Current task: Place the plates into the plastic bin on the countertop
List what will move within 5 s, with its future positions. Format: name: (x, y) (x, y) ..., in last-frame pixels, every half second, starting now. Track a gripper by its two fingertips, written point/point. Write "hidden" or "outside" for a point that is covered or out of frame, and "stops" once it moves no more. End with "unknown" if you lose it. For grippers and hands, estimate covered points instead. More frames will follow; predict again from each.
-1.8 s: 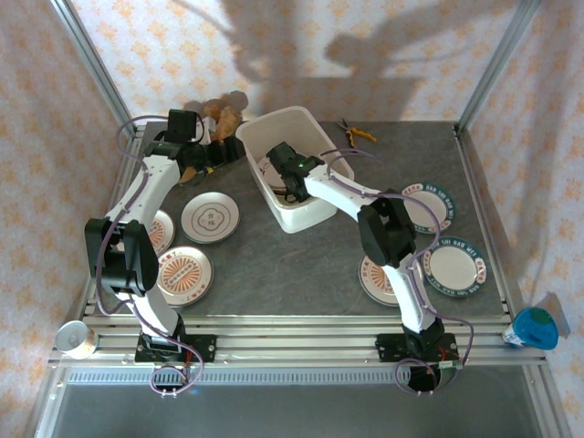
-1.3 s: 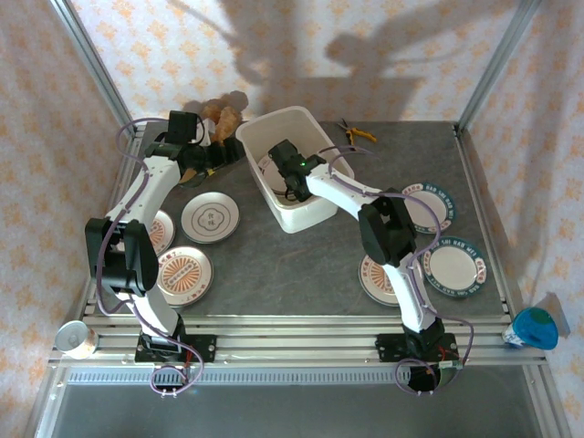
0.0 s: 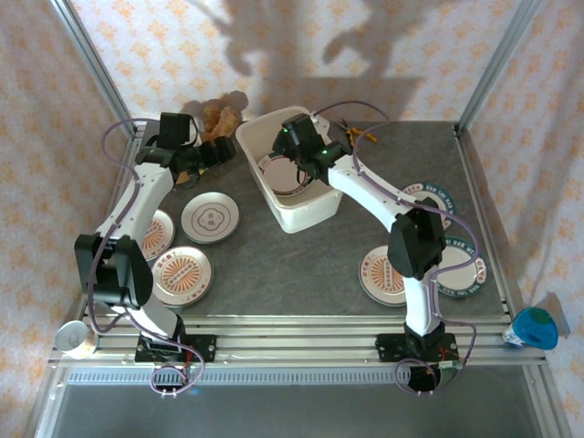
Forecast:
robot's left gripper: (208, 163)/(231, 151) (195, 189)/(219, 173) (173, 201)/(193, 181) (169, 206)/(189, 185) (168, 208)/(188, 186) (169, 212)/(189, 191) (170, 213)/(190, 191) (171, 214)/(190, 192) stops
robot's right gripper: (284, 142)/(310, 154) (269, 134)/(294, 140) (226, 176)/(245, 176) (220, 207)/(235, 209) (227, 215)/(238, 219) (232, 220)/(241, 225) (230, 215)/(239, 220) (235, 218)/(244, 222) (231, 215)/(240, 220) stops

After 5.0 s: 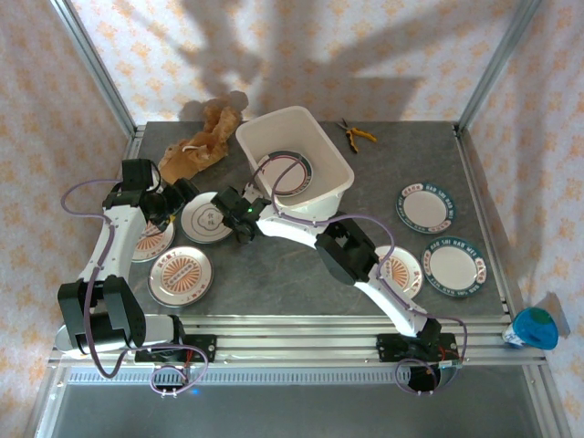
white plate with dark emblem: (210, 217) (208, 216) (208, 213) (211, 212) (210, 211) (210, 211) (200, 207) (190, 201) (190, 181) (235, 158) (277, 143)
robot's left gripper: (174, 215)/(194, 194) (173, 215)/(193, 194) (173, 214)/(194, 193) (173, 210)/(193, 189) (174, 206)/(192, 185) (172, 205)/(191, 183) (171, 204)/(190, 182) (157, 185)/(180, 165) (149, 178)/(173, 158) (155, 166)/(179, 147) (191, 155)/(215, 139)
robot's right gripper: (232, 217)/(240, 221) (233, 217)/(236, 218) (235, 216)/(236, 216) (238, 211)/(238, 211) (241, 208)/(241, 208) (237, 207)/(238, 207) (226, 204)/(226, 204) (220, 200)/(220, 200) (212, 179)/(212, 179) (245, 143)/(245, 143) (303, 150)/(303, 150)

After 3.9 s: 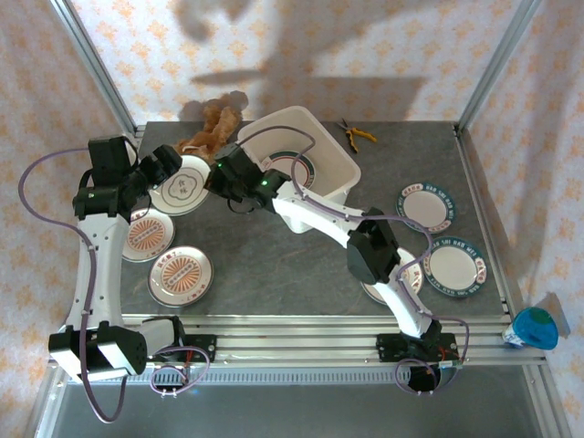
white plate with dark emblem: (181, 185) (226, 163) (271, 141) (289, 138) (291, 150) (288, 164) (288, 167) (287, 169) stops
robot's left gripper: (149, 178)/(174, 158) (150, 169)/(174, 149) (186, 158)/(210, 141) (198, 156)/(221, 139) (193, 161)/(217, 144) (190, 165)/(214, 148) (188, 167)/(213, 151) (188, 173)/(213, 157) (185, 177)/(211, 161) (186, 187)/(211, 171) (174, 204)/(199, 186)
robot's right gripper: (210, 181)/(210, 181) (234, 150)/(234, 150) (296, 147)/(297, 147) (317, 147)/(317, 148) (313, 160)/(313, 160) (308, 170)/(308, 170) (305, 173)/(305, 174) (302, 173)/(306, 178) (303, 174)/(310, 185) (300, 159)/(316, 177) (291, 143)/(312, 154)

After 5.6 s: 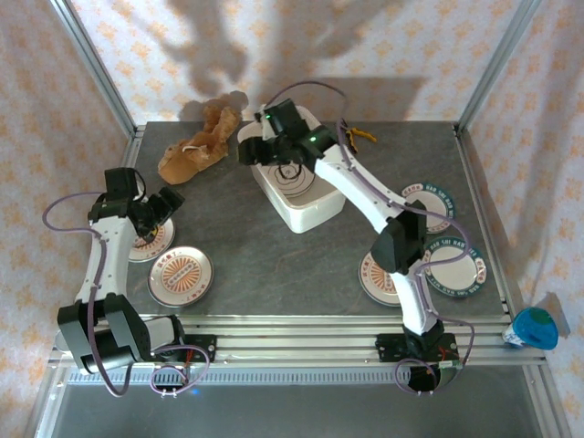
orange sunburst plate: (181, 276) (181, 276) (181, 276) (181, 276) (181, 276) (181, 276) (181, 278) (184, 271) (194, 253) (203, 235) (209, 210)
robot's left gripper: (159, 226)/(179, 203) (155, 216)/(173, 192) (154, 209)/(171, 185) (161, 206)/(180, 183) (161, 206)/(180, 183) (162, 205)/(182, 183) (162, 205)/(182, 183) (162, 205)/(182, 183) (162, 200)/(180, 177) (161, 190)/(178, 167) (161, 184)/(178, 160)
robot's right gripper: (242, 156)/(259, 155) (213, 214)/(227, 209) (206, 246)/(217, 241) (205, 253)/(215, 249) (204, 266)/(214, 261) (206, 265)/(213, 261) (206, 263)/(209, 262) (212, 257)/(212, 257) (226, 236)/(226, 236) (233, 221)/(233, 221) (229, 199)/(229, 199)

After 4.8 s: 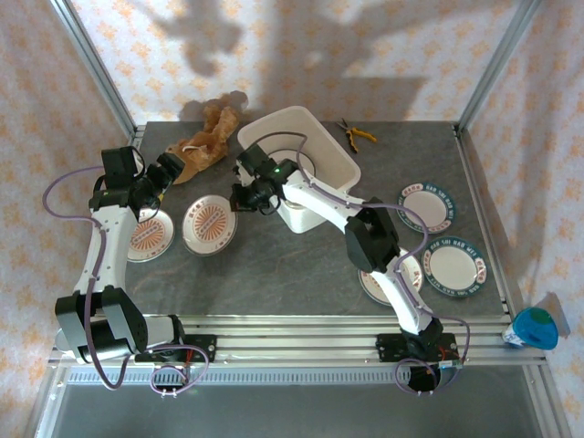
orange sunburst plate: (209, 224) (210, 188) (217, 153) (257, 134) (291, 135) (303, 141) (297, 149) (292, 160) (291, 174) stops
robot's left gripper: (163, 189)/(180, 165) (158, 180)/(175, 156) (155, 168)/(170, 143) (162, 167)/(178, 143) (176, 170)/(193, 147) (174, 174)/(192, 151) (171, 180)/(189, 156) (170, 181)/(188, 158) (169, 184)/(188, 161) (171, 186)/(190, 164) (172, 187)/(192, 164)
robot's right gripper: (233, 210)/(233, 210) (224, 175)/(224, 175) (244, 148)/(244, 148) (282, 126)/(282, 126) (316, 147)/(317, 147) (324, 155)/(324, 155) (316, 161)/(316, 161) (312, 169)/(312, 169) (308, 181)/(308, 181) (304, 185)/(304, 185) (299, 179)/(306, 190)

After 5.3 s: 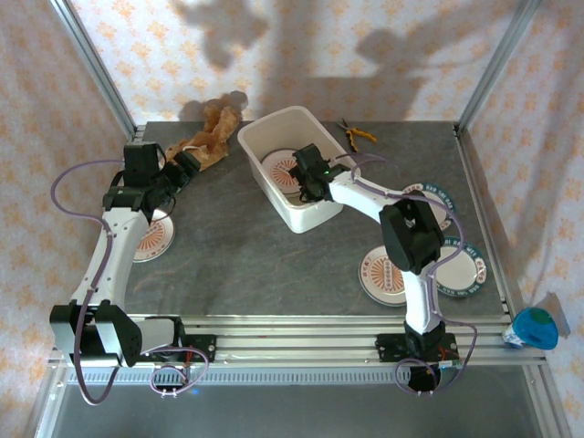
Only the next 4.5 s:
robot's left gripper: (173, 187)/(193, 164) (173, 188)/(194, 166) (145, 218)/(163, 193) (145, 262)/(154, 234) (142, 274)/(146, 245) (143, 274)/(145, 247) (144, 271)/(146, 245) (143, 270)/(144, 242) (146, 270)/(148, 243) (146, 269)/(150, 248)
robot's right gripper: (298, 175)/(312, 195) (302, 148)/(319, 164) (251, 129)/(268, 132) (227, 173)/(242, 170) (252, 164)/(267, 162) (269, 167)/(283, 166) (285, 155)/(298, 156) (288, 155)/(299, 157) (288, 158)/(299, 160) (292, 159)/(302, 161)

